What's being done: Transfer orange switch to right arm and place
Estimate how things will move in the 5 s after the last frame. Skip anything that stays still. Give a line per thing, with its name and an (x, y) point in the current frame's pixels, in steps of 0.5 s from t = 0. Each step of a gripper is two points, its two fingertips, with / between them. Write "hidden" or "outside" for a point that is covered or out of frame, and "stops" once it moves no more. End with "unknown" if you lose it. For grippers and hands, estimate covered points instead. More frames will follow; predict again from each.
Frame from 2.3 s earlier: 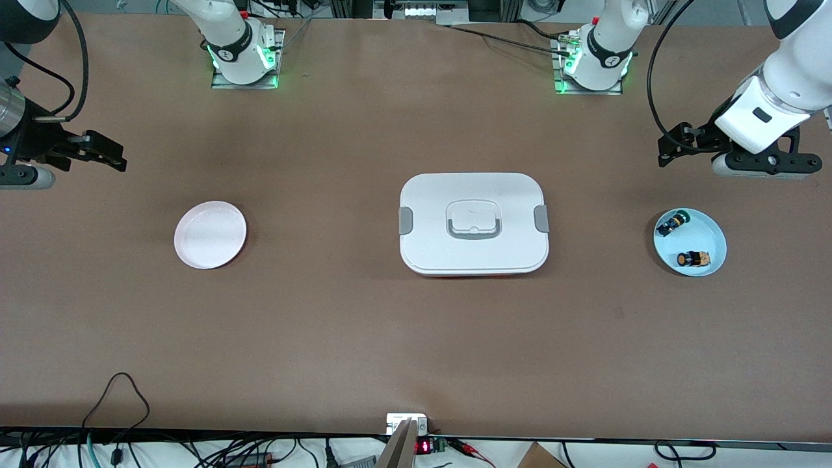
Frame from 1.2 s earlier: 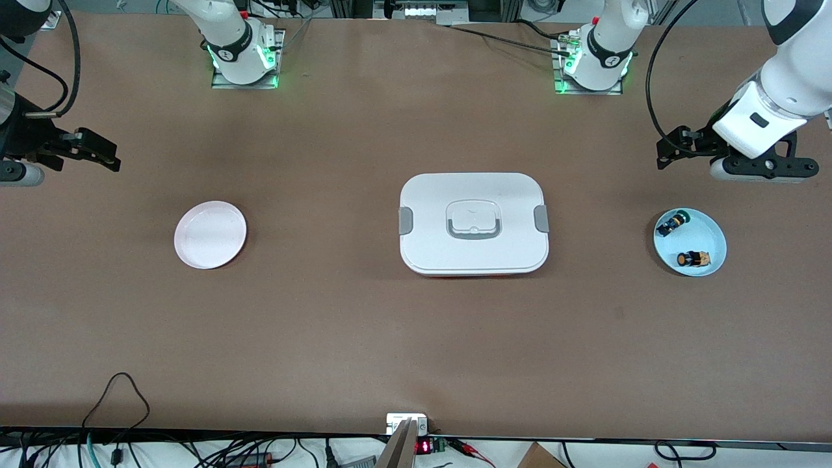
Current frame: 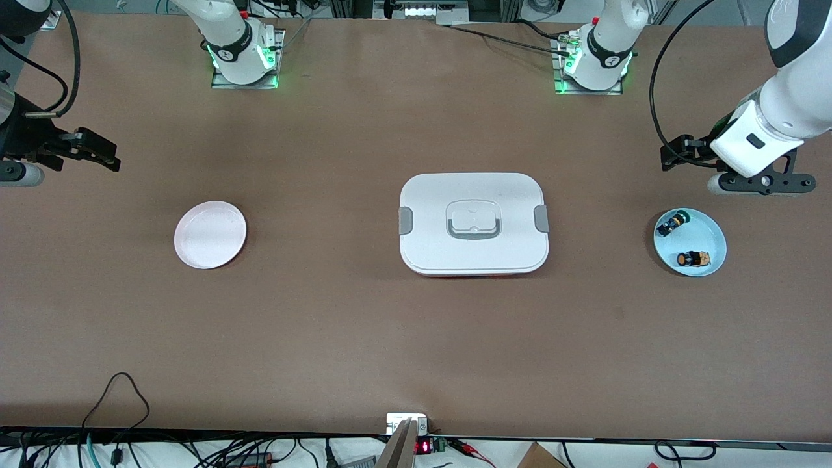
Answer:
orange and black switch: (693, 259) (693, 259) (693, 259) (693, 259) (693, 259) (693, 259) (693, 259) (694, 253) (696, 243) (687, 235) (628, 233)
robot's left gripper: (665, 166)/(715, 167) (664, 166)/(715, 167) (665, 191)/(711, 189) (668, 224)/(708, 225) (686, 240)/(722, 239) (680, 249)/(713, 249) (678, 258)/(709, 259) (680, 259)/(703, 262) (680, 249)/(702, 253) (684, 234)/(705, 242) (621, 225)/(628, 242)
robot's right gripper: (63, 166)/(116, 167) (64, 167)/(117, 168) (65, 167)/(117, 168) (70, 169)/(122, 170) (81, 173)/(132, 173) (84, 174)/(135, 174) (93, 178)/(143, 177) (94, 179)/(144, 177) (93, 180)/(143, 179) (105, 182)/(152, 180) (175, 191)/(208, 184)

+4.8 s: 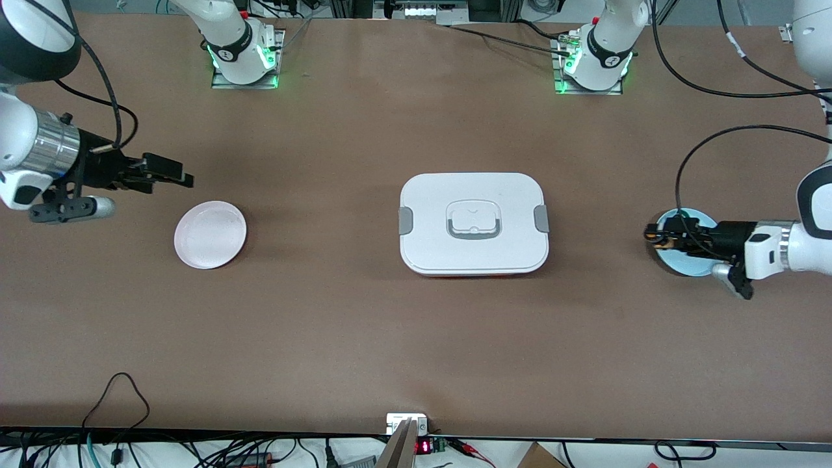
orange and black switch: (655, 235) (573, 228) (444, 210) (425, 207) stops
robot's left gripper: (645, 229)/(657, 243) (569, 212)/(567, 241) (436, 188)/(430, 224) (421, 186)/(415, 224) stops
robot's right gripper: (153, 189)/(191, 183) (231, 188)/(249, 179) (280, 195)/(275, 200) (325, 188)/(317, 202) (366, 183)/(361, 200) (399, 188)/(395, 205) (407, 190)/(402, 208) (423, 188)/(421, 204) (424, 190)/(422, 206) (426, 195)/(422, 211) (431, 202)/(429, 210)

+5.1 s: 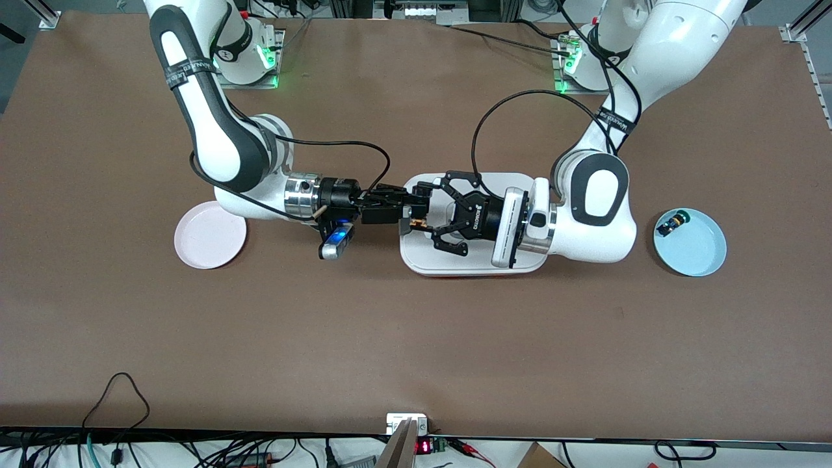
orange and black switch: (420, 207) (385, 203) (351, 199) (305, 202) (252, 209) (211, 217) (207, 227) stops
robot's left gripper: (417, 186)/(411, 224) (421, 180)/(413, 229) (425, 179)/(417, 226) (452, 172)/(453, 213) (505, 180)/(520, 213) (572, 198)/(604, 223) (614, 204)/(659, 222) (659, 191)/(714, 199) (706, 176)/(759, 175) (696, 183)/(745, 181) (692, 183)/(742, 185)
robot's right gripper: (431, 202)/(429, 210) (428, 205)/(426, 212) (374, 203)/(374, 206) (324, 185)/(330, 183) (255, 189)/(266, 178) (195, 230)/(204, 214) (195, 245)/(200, 229) (197, 247)/(201, 232) (205, 242)/(209, 227) (185, 255)/(202, 224) (161, 237)/(196, 213)

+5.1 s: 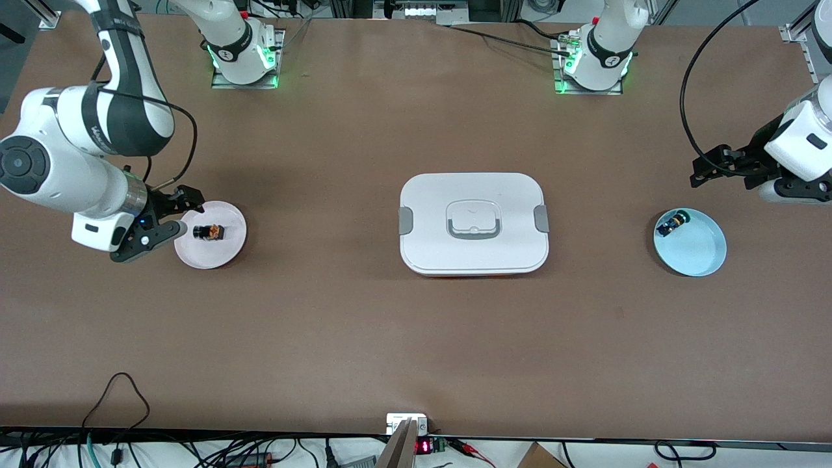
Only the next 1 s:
robot's right gripper: (160, 227)/(199, 209) (125, 196)/(173, 187) (70, 170)/(122, 171)

